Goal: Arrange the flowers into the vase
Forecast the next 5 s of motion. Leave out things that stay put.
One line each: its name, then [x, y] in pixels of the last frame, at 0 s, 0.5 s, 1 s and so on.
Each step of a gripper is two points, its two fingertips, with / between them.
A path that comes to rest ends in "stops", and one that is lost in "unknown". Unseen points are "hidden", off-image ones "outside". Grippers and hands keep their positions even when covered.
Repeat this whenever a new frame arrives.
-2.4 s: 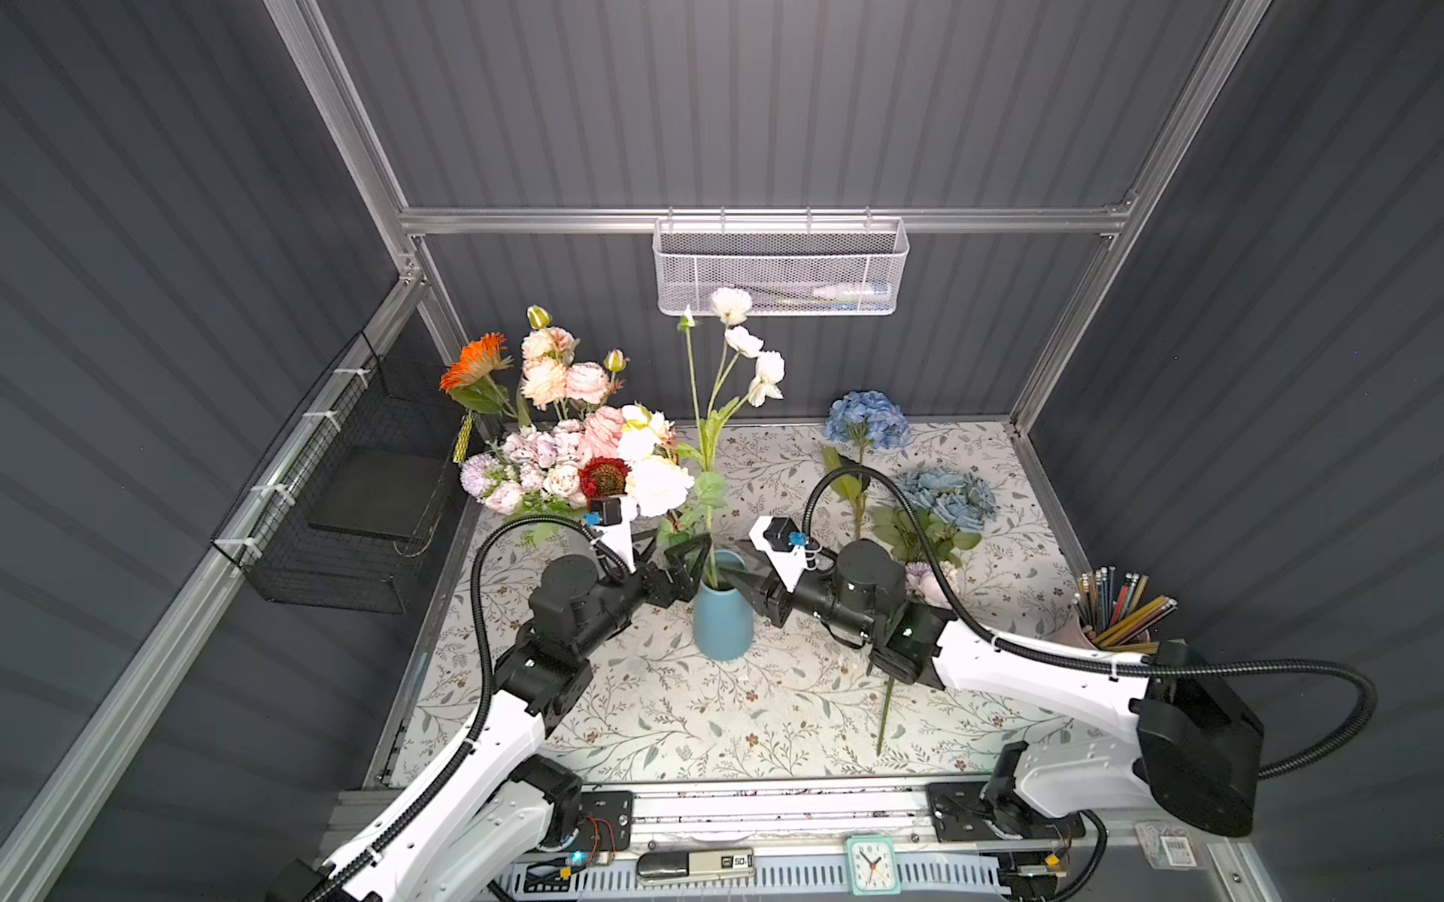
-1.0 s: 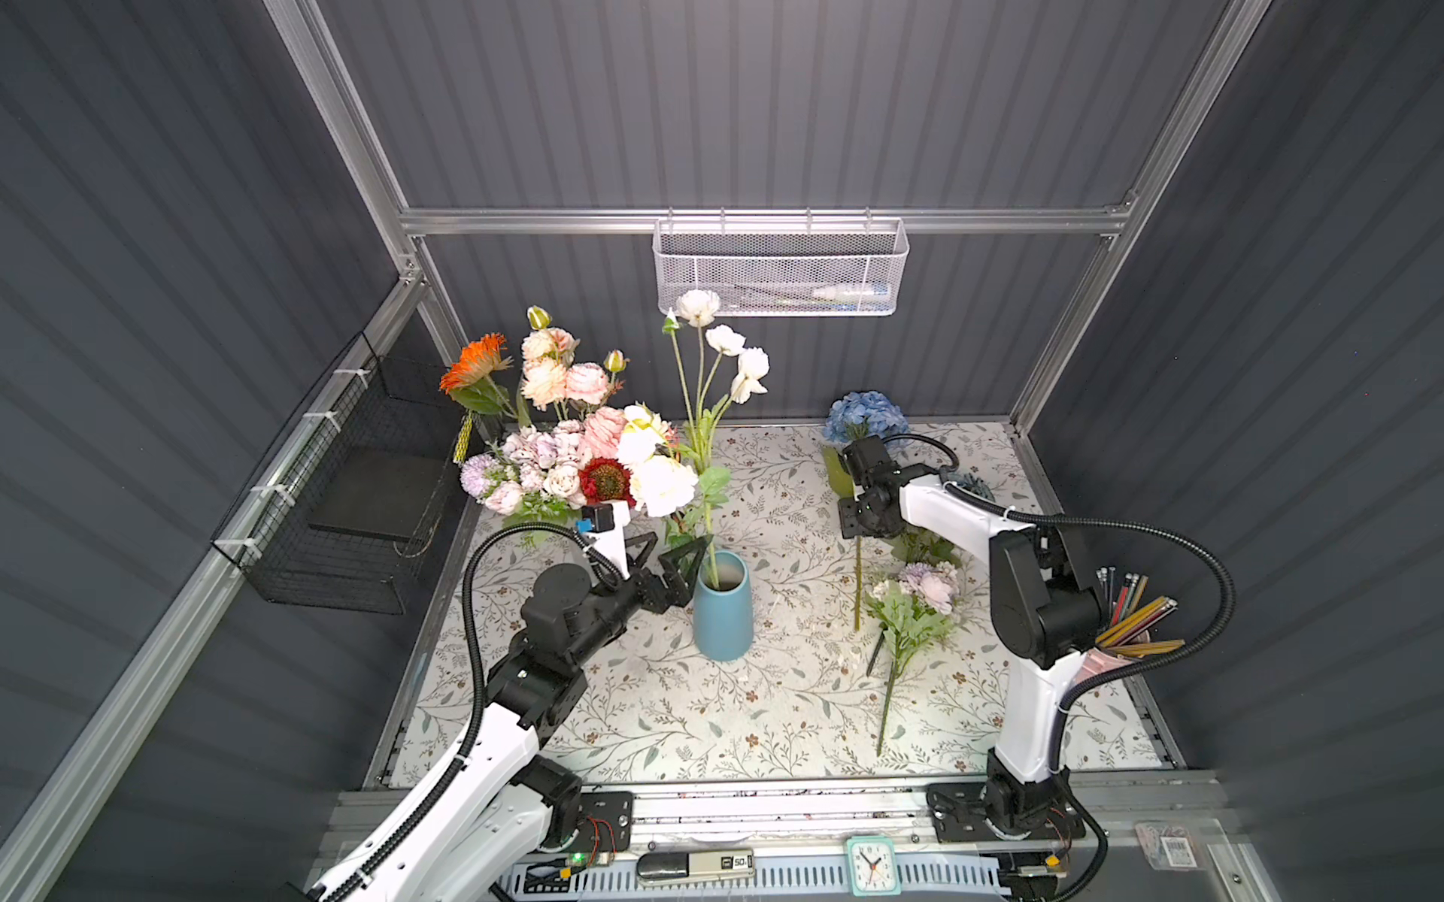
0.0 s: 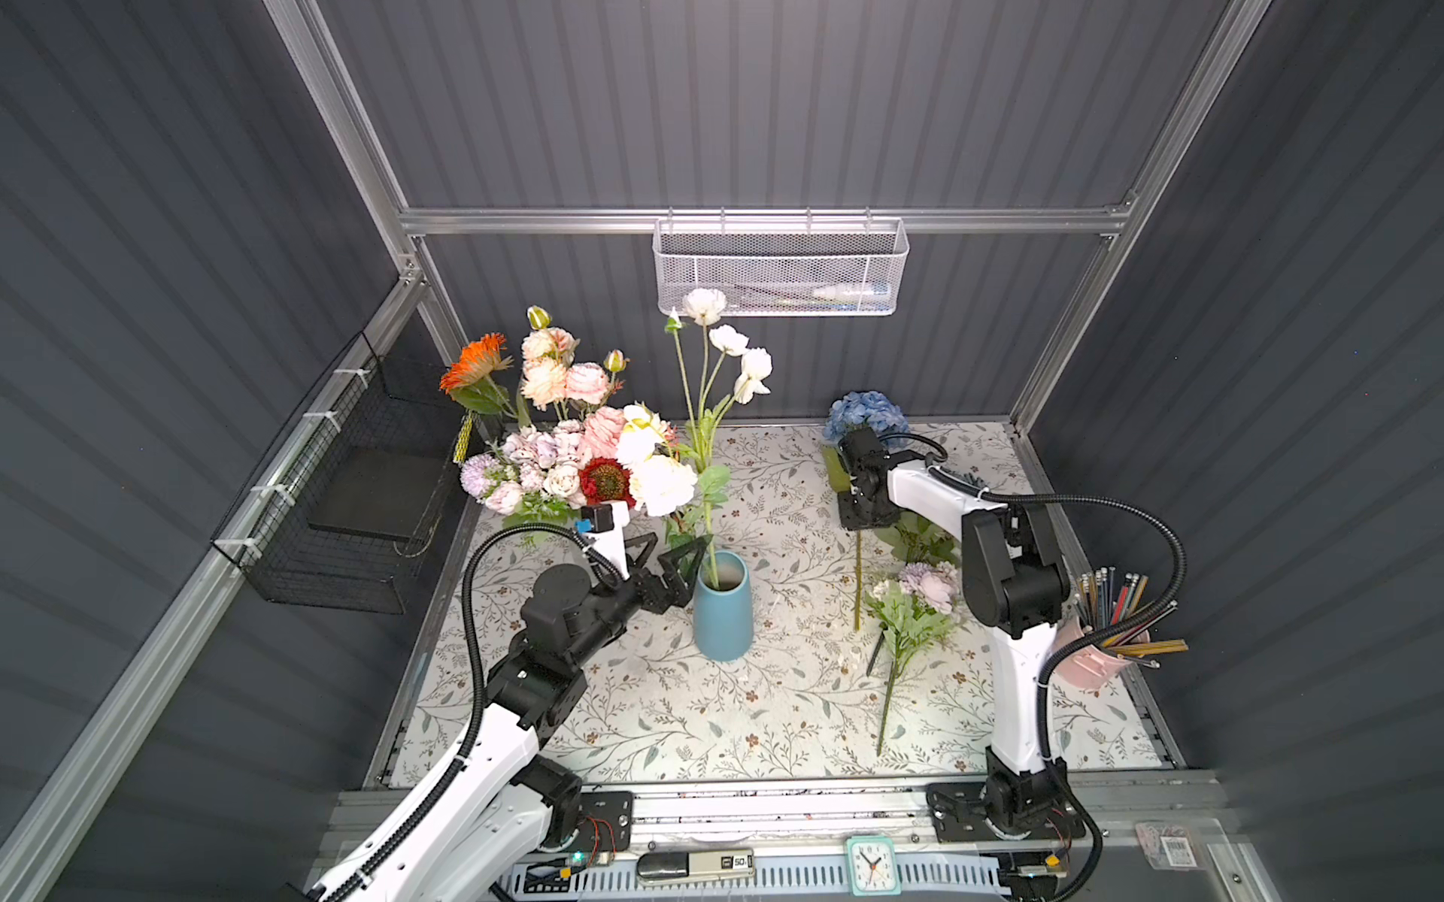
blue hydrangea stem: [862, 469] [853, 469] [852, 457] [871, 434] [920, 383] [881, 330] [808, 314] [734, 369] [696, 428] [691, 456] [706, 467]
robot's right gripper: [852, 523]/[868, 521] [856, 524]/[858, 524] [841, 526]/[843, 527] [834, 500]/[836, 501] [860, 472]/[861, 472] [827, 436]/[829, 434] [734, 464]/[736, 461] [699, 498]/[701, 495] [704, 532]/[706, 529] [702, 552]/[704, 548] [701, 569]/[719, 547]

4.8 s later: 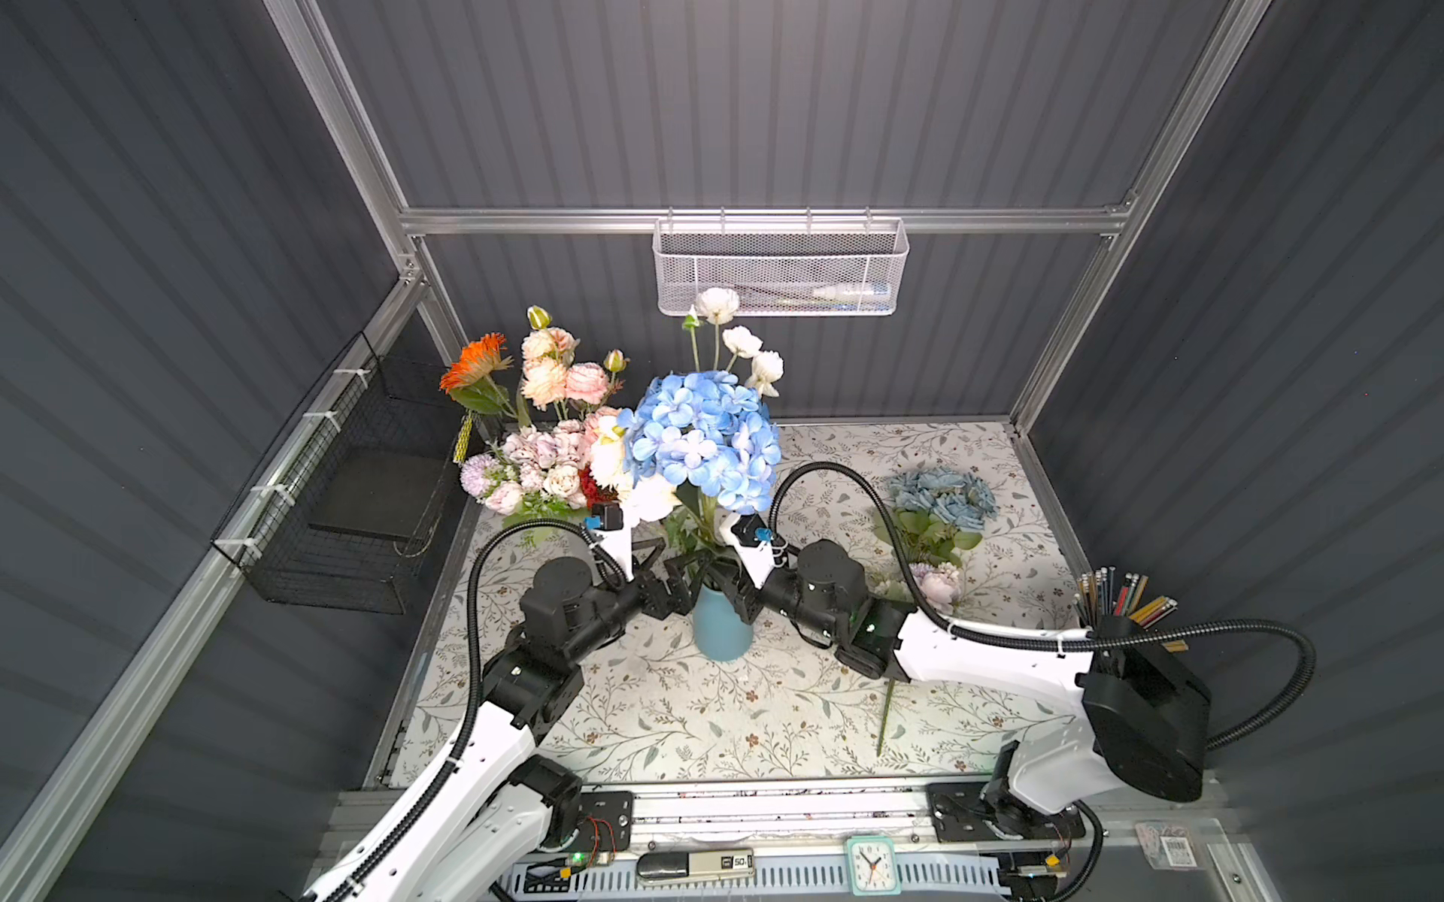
blue hydrangea stem: [702, 471] [713, 460] [720, 454] stops
lilac and pale pink bouquet: [909, 631] [909, 631] [909, 631] [909, 631] [908, 631] [903, 631] [888, 602] [885, 533] [877, 421] [879, 410] [741, 473]
robot's right gripper: [700, 562]/[712, 547] [712, 570]/[735, 542] [756, 550]/[789, 524] [817, 626]/[852, 619] [876, 671]/[905, 672] [882, 679]/[897, 681] [880, 669]/[883, 669] [866, 590]/[868, 590] [839, 484]/[841, 483] [831, 480]/[833, 478] [714, 551]/[715, 548]

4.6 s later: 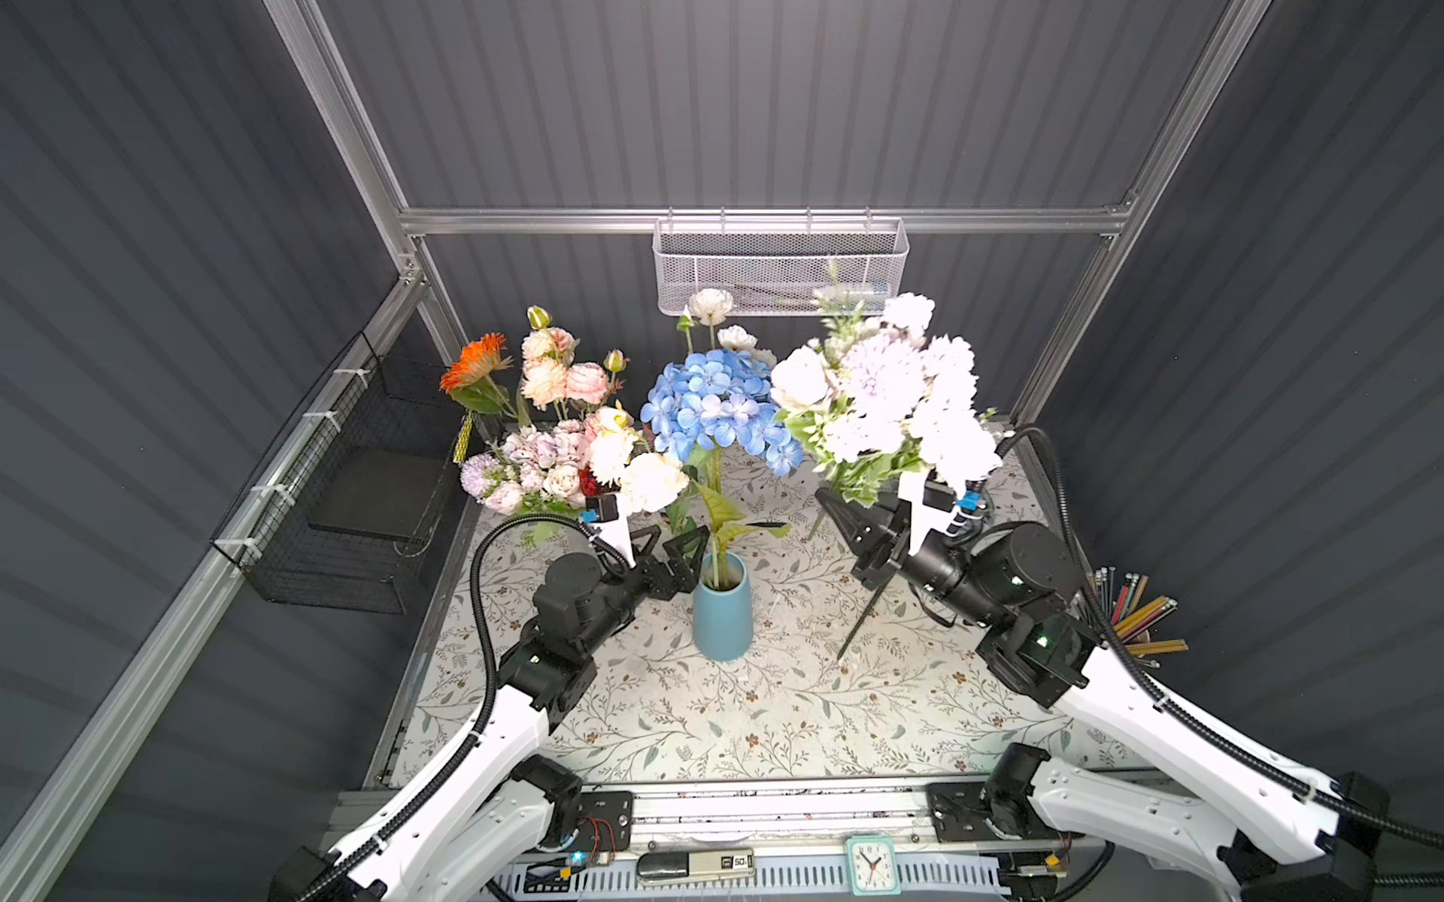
lilac and pale pink bouquet: [880, 410] [720, 483] [696, 510] [693, 543] [688, 580] [691, 598] [694, 601] [694, 612] [684, 613] [686, 577] [702, 563]
robot's left gripper: [659, 527]/[705, 529] [651, 543]/[699, 546] [640, 570]/[691, 575] [643, 575]/[692, 583] [639, 575]/[689, 579] [641, 576]/[690, 579] [635, 575]/[684, 572] stops
robot's right gripper: [817, 490]/[819, 487] [708, 554]/[709, 550] [697, 560]/[698, 557] [704, 579]/[708, 572] [710, 585]/[725, 559] [709, 583]/[716, 569] [727, 585]/[744, 557] [741, 646]/[760, 592] [694, 624]/[720, 565] [701, 573]/[715, 550] [711, 565]/[723, 550]

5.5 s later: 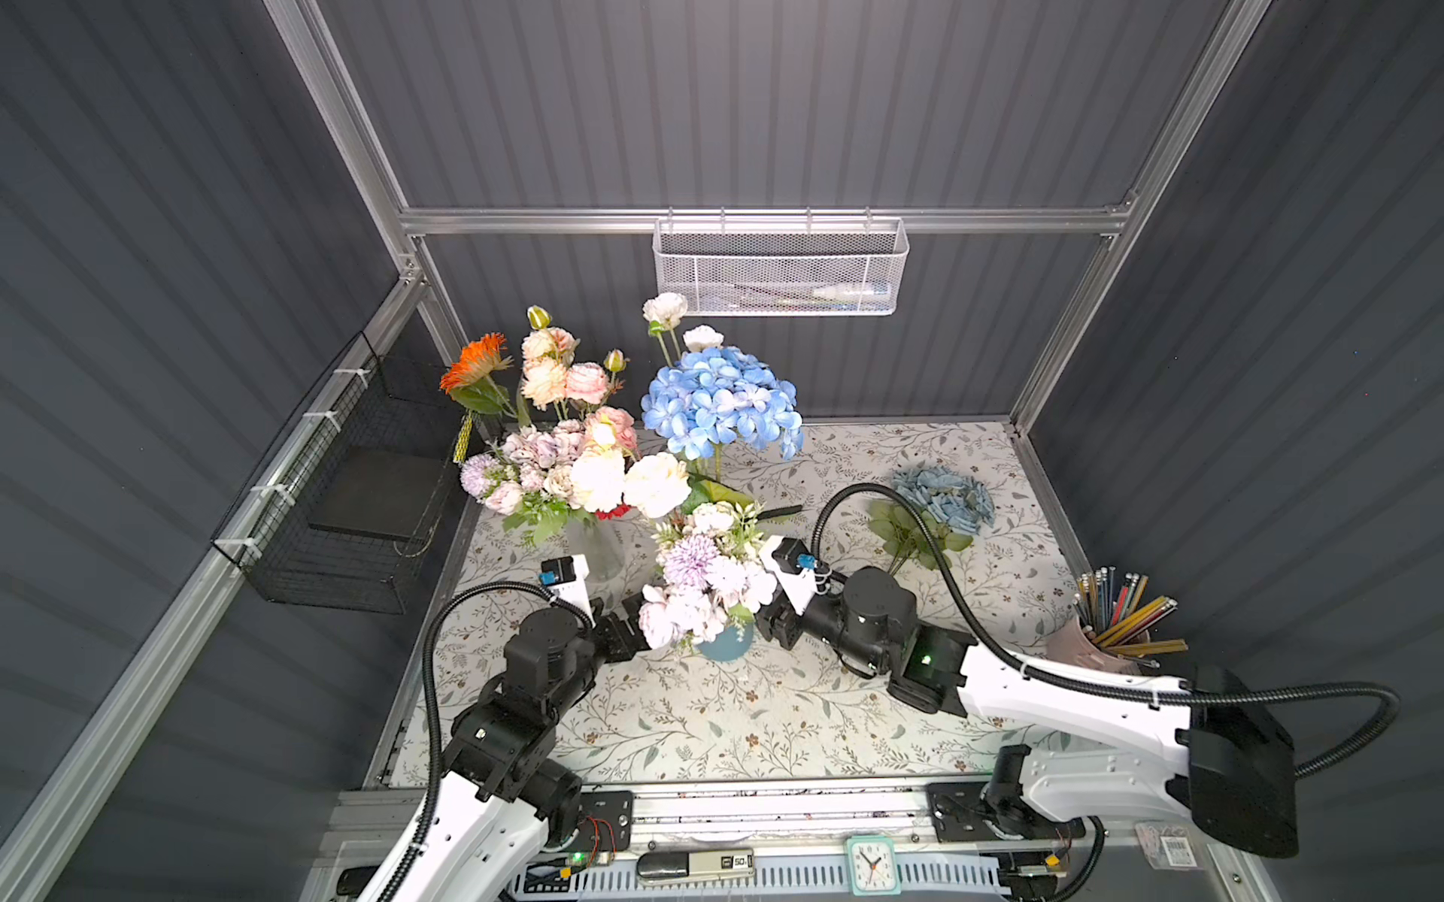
lilac and pale pink bouquet: [708, 577] [708, 586] [722, 582] [736, 577] [746, 573] [748, 573] [743, 575] [736, 580] [734, 580] [721, 585] [716, 589]
dusty blue rose bunch: [925, 532] [925, 532] [925, 532] [925, 532] [925, 532] [920, 529] [907, 516] [881, 498] [810, 477] [797, 470] [827, 457]
white poppy stem: [697, 415] [690, 415] [687, 416] [683, 417] [668, 420] [661, 422] [661, 422] [661, 422] [662, 421] [668, 419] [684, 417]
robot's left gripper: [604, 602]/[658, 593] [623, 618]/[675, 618] [639, 623]/[689, 630] [669, 603]/[711, 620] [675, 559]/[715, 581] [678, 555]/[718, 574] [638, 584]/[686, 594] [627, 611]/[677, 621] [625, 611]/[676, 619] [606, 603]/[659, 596] [614, 586]/[668, 581]
robot's right gripper: [731, 589]/[757, 556] [811, 580]/[847, 554] [880, 563]/[916, 570] [874, 580]/[910, 596] [876, 577]/[900, 590] [893, 571]/[895, 572] [899, 563]/[900, 563] [863, 547]/[864, 547] [792, 548]/[793, 548] [759, 549]/[760, 549] [782, 542]/[783, 542]

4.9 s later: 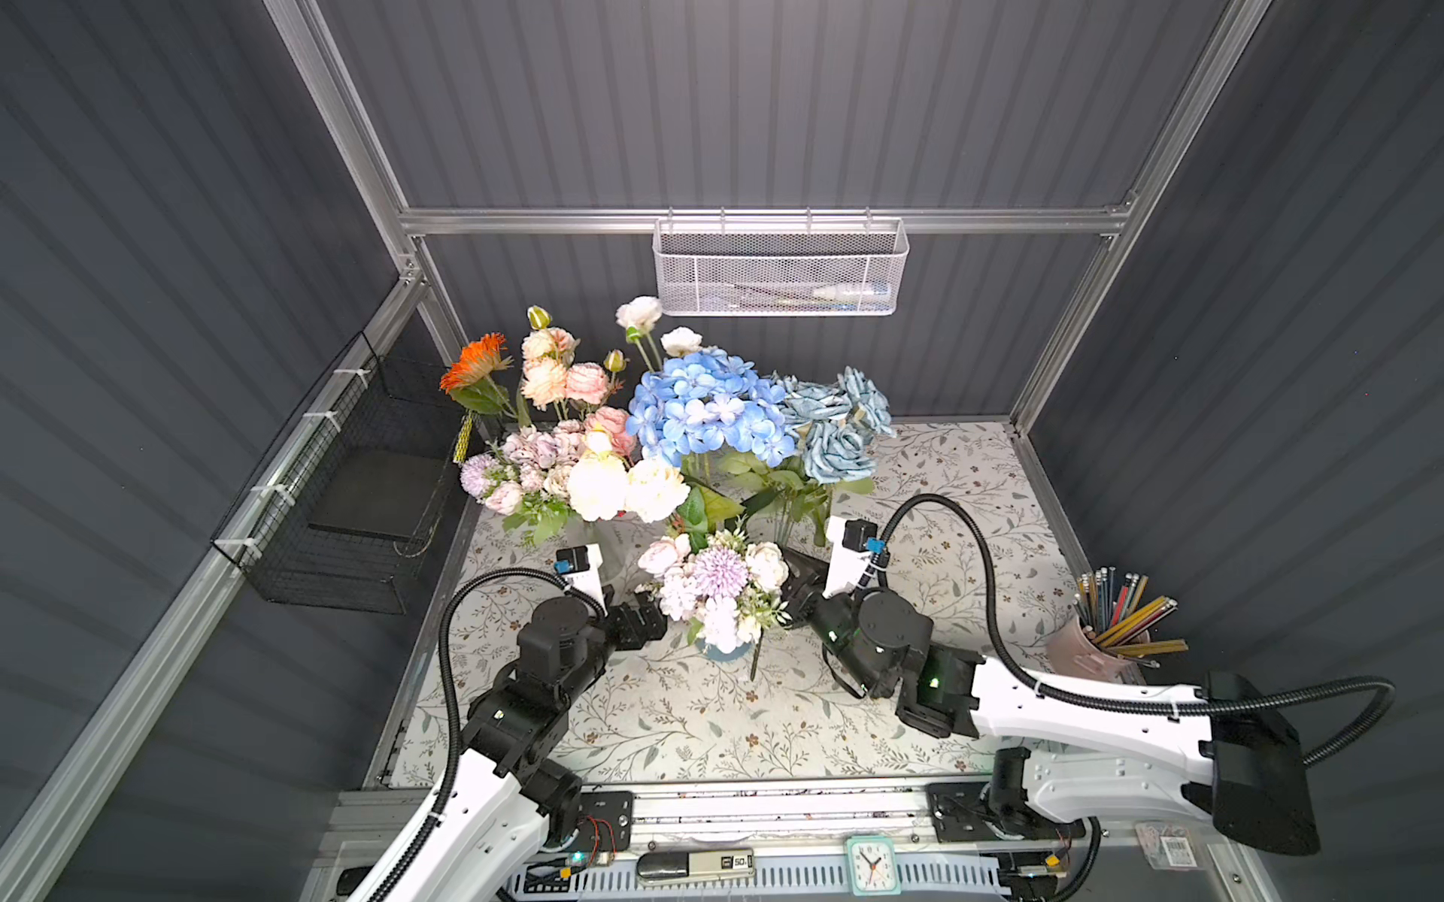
dusty blue rose bunch: [812, 462] [925, 424] [933, 416] [941, 408] [862, 422] [826, 442] [820, 448] [815, 446] [817, 438] [821, 409] [820, 407]
robot's left gripper: [614, 588]/[668, 582] [613, 581]/[667, 574] [615, 573]/[670, 568] [615, 571]/[670, 566] [614, 570]/[670, 564] [614, 569]/[670, 564] [614, 569]/[670, 564] [620, 570]/[675, 568] [627, 601]/[680, 606] [674, 604]/[727, 629] [689, 575]/[750, 601]
robot's right gripper: [773, 546]/[775, 546] [857, 495]/[858, 495] [850, 479]/[851, 479] [840, 477]/[841, 477] [788, 492]/[790, 492] [765, 509]/[766, 508] [764, 514]/[765, 513] [760, 518]/[761, 518] [765, 508]/[766, 508] [763, 486]/[764, 485] [762, 490]/[763, 489]

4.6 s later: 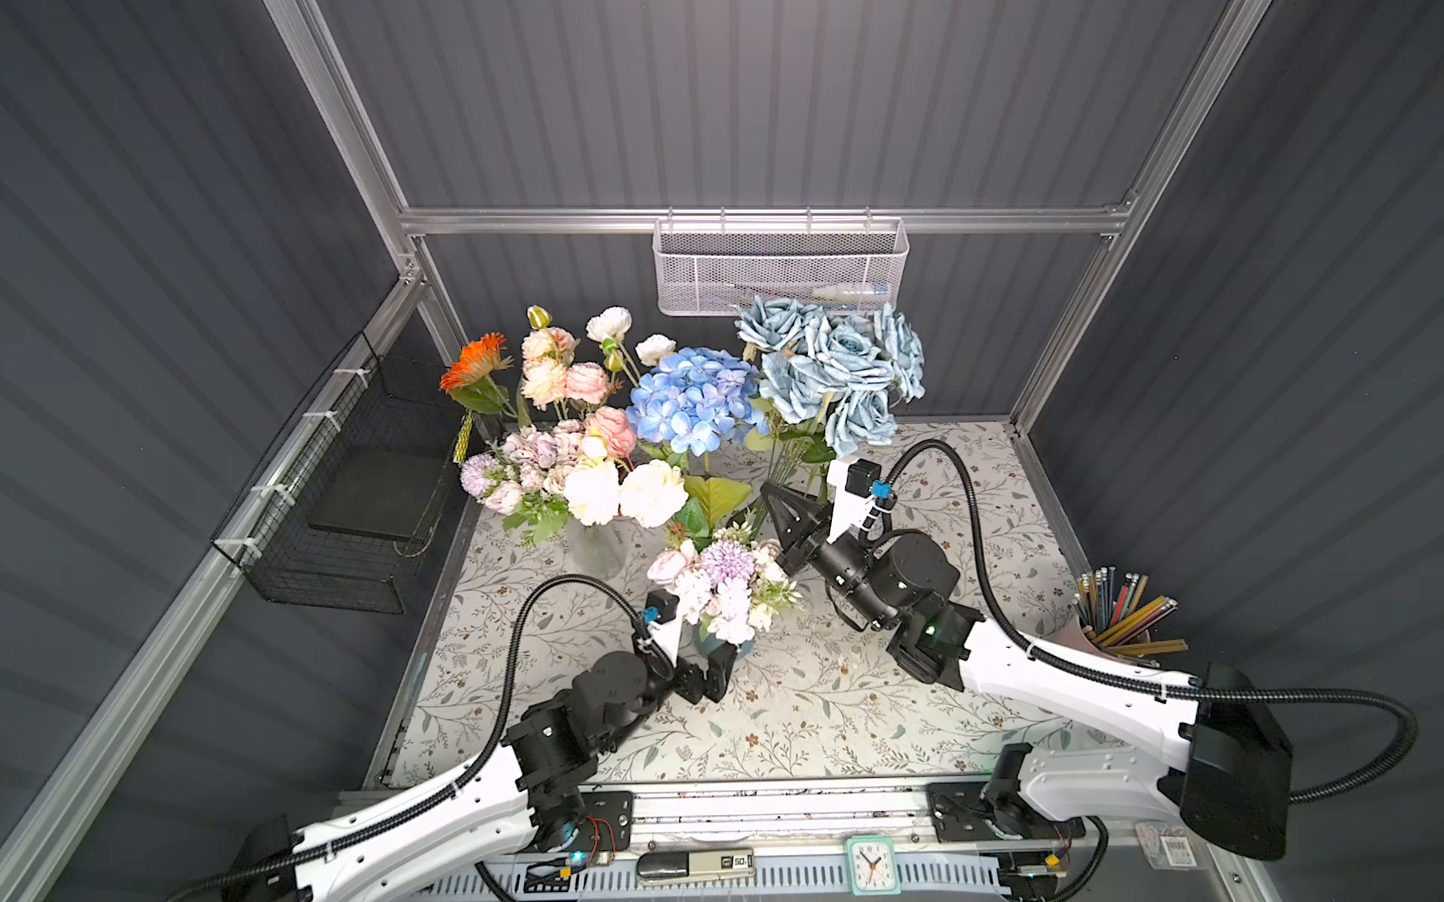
lilac and pale pink bouquet: [722, 584] [718, 576] [718, 564] [713, 561] [704, 560] [705, 561] [700, 559] stops
dusty blue rose bunch: [821, 404] [819, 408] [830, 406] [857, 399] [887, 399] [881, 414] [823, 450] [810, 469] [818, 476] [802, 482] [784, 499]
robot's left gripper: [686, 605]/[740, 634] [689, 569]/[751, 594] [684, 557]/[736, 577] [678, 552]/[729, 572] [672, 554]/[723, 571] [674, 555]/[725, 573] [665, 554]/[718, 570] stops
robot's right gripper: [763, 486]/[764, 486] [762, 491]/[763, 491] [767, 492]/[768, 492] [789, 478]/[790, 478] [804, 483]/[805, 483] [793, 487]/[794, 486] [763, 520]/[764, 519] [746, 539]/[751, 535] [773, 530]/[783, 523] [760, 542]/[761, 541] [741, 567]/[744, 565]

